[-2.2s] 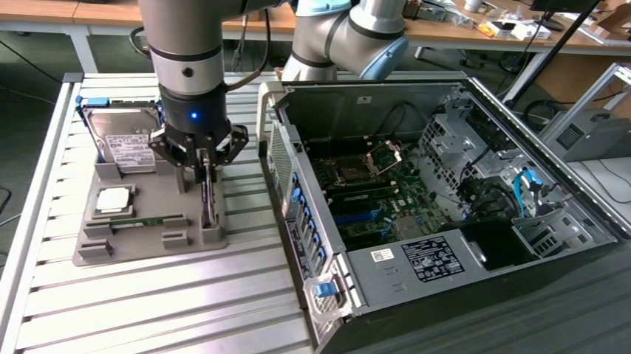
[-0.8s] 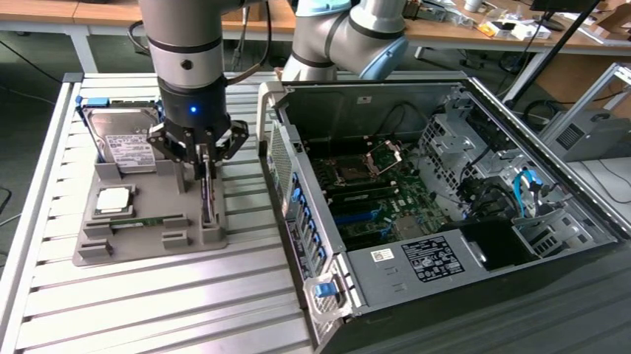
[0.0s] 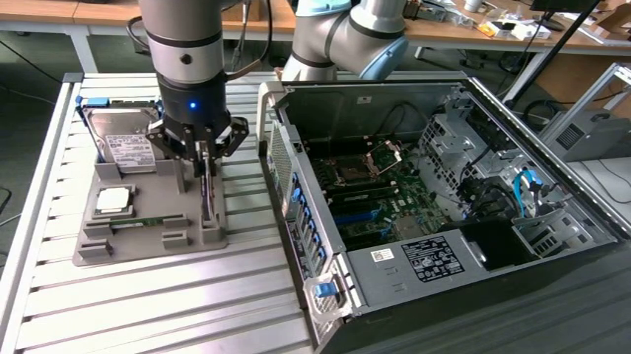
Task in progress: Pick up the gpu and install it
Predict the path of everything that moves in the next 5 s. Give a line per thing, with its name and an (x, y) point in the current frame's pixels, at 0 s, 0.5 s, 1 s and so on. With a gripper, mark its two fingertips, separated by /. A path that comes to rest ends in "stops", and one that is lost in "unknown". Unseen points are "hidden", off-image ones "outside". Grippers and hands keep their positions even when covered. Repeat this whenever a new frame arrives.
graphics card: (206, 183) (206, 181) (206, 180) (206, 179) (205, 177) (205, 176) (205, 174) (205, 172) (204, 171) stops
gripper: (211, 173)/(199, 173) (210, 171)/(199, 172) (210, 170)/(199, 171) (210, 169)/(198, 170) (210, 167)/(198, 168) (210, 166)/(198, 167) (210, 164)/(198, 165) (210, 163)/(198, 164) stops

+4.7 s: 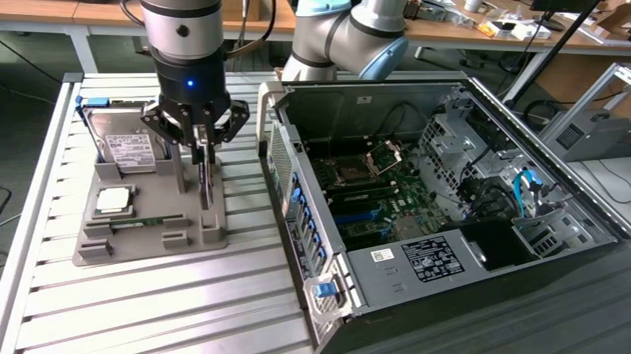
graphics card: (204, 168) (204, 167) (204, 165) (204, 163) (203, 162) (203, 162) (203, 160) (203, 158) (203, 156) (203, 153) (202, 150)
gripper: (209, 159)/(197, 160) (209, 158)/(197, 158) (209, 156)/(197, 157) (209, 155)/(197, 155) (209, 154)/(197, 155) (209, 153)/(197, 154) (209, 152)/(196, 152) (209, 151)/(196, 151) (209, 149)/(196, 150) (208, 146)/(196, 147) (208, 143)/(195, 144)

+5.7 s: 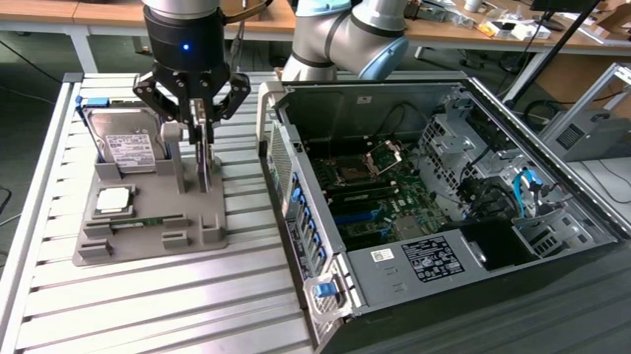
graphics card: (202, 147) (201, 145) (201, 143) (201, 142) (201, 140) (201, 139) (201, 138) (201, 136) stops
gripper: (208, 139)/(195, 140) (208, 138)/(195, 139) (208, 136)/(195, 137) (208, 135)/(195, 136) (207, 134)/(194, 135) (207, 133)/(194, 133) (207, 132)/(194, 132) (207, 130)/(194, 131) stops

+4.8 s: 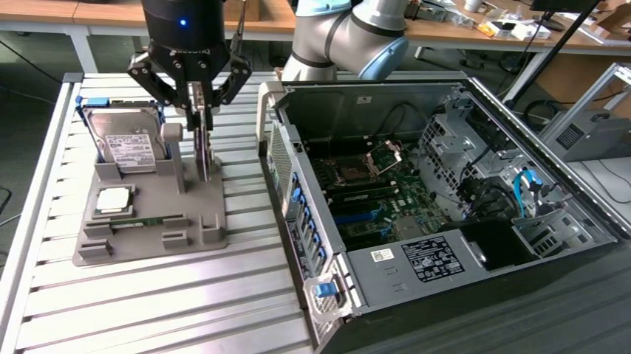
graphics card: (200, 132) (200, 130) (200, 129) (200, 126) (199, 125) (199, 123) (199, 121) (199, 119) (199, 118) stops
gripper: (207, 126)/(193, 127) (207, 125)/(193, 125) (207, 123)/(193, 123) (206, 121)/(193, 122) (206, 119)/(193, 120) (206, 118)/(192, 118) (206, 116)/(192, 117) (206, 115)/(192, 115) (206, 113)/(192, 113) stops

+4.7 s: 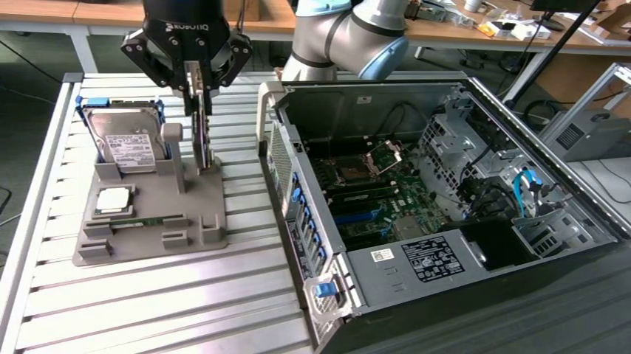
graphics card: (198, 115) (198, 113) (198, 112) (198, 110) (198, 109) (197, 107) (197, 105) (197, 103) (197, 101) stops
gripper: (206, 111)/(192, 111) (206, 109)/(191, 109) (205, 107)/(191, 108) (205, 106)/(191, 106) (205, 104)/(191, 105) (205, 103)/(191, 103) (205, 101)/(190, 101) (205, 99)/(190, 99) (205, 97)/(190, 97) stops

